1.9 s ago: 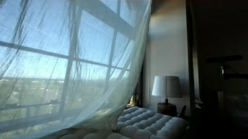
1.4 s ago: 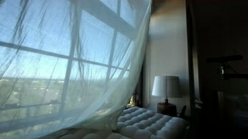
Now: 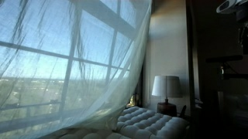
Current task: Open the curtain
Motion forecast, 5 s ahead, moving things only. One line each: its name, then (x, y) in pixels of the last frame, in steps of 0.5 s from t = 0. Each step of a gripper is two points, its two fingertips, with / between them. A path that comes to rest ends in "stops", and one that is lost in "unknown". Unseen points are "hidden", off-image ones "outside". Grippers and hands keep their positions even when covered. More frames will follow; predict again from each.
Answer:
gripper: (246, 54)/outside (229, 52)/(238, 48) (211, 49)/(216, 46) (190, 42)/(192, 37) (187, 42)/(190, 37) (187, 37)/(190, 31) (185, 50)/(186, 46) (175, 60)/(174, 58) (160, 62)/(158, 61) (156, 72)/(155, 69) (151, 71)/(145, 68)

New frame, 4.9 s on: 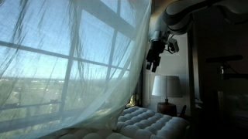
gripper: (152, 72)/(147, 69) (149, 69)/(140, 65) (151, 73)/(142, 70) (151, 72)/(145, 67) (152, 72)/(147, 67) (142, 70)/(136, 66) (136, 72)/(129, 69) (138, 79)/(130, 77) (137, 82)/(133, 81) (137, 82)/(137, 82) (142, 82)/(142, 82)

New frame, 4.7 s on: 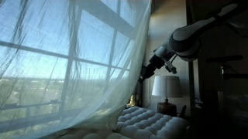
sheer white curtain: (72, 65) (72, 65) (72, 65) (72, 65) (72, 65) (72, 65) (72, 65) (72, 65) (72, 65) (74, 65) (77, 64)
gripper: (139, 82)/(139, 82) (148, 85)/(147, 84) (154, 87)/(151, 85) (147, 81)/(142, 79) (144, 78)/(138, 76) (143, 77)/(136, 75) (138, 75)/(134, 74) (133, 72)/(133, 72) (131, 72)/(131, 72) (137, 67)/(137, 67) (150, 58)/(150, 58)

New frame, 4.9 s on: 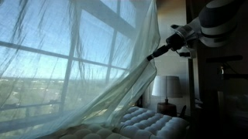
sheer white curtain: (77, 64) (81, 64) (85, 64) (86, 64) (85, 63) (108, 66) (133, 69) (173, 69) (192, 69) stops
gripper: (148, 59)/(148, 59) (164, 52)/(164, 52) (176, 45)/(176, 45) (176, 42)/(176, 42) (175, 36)/(175, 36) outside outside outside outside outside outside

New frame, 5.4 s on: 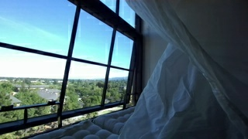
sheer white curtain: (191, 69) (194, 69) (195, 68) (188, 67) (170, 68) (157, 68) (155, 68) (156, 68) (156, 68) (154, 69) (150, 69)
gripper: outside outside outside outside (195, 12)/(195, 12) (194, 15)/(194, 15) (194, 15)/(194, 15) (194, 15)/(194, 15) (194, 15)/(195, 15) (193, 13)/(197, 16) (194, 13)/(200, 18)

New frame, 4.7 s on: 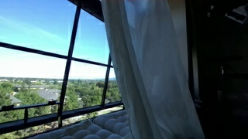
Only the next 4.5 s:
gripper: (194, 13)/(199, 17) (194, 13)/(200, 17) (194, 12)/(200, 17) (195, 11)/(200, 16) (191, 2)/(199, 6) outside outside outside outside outside

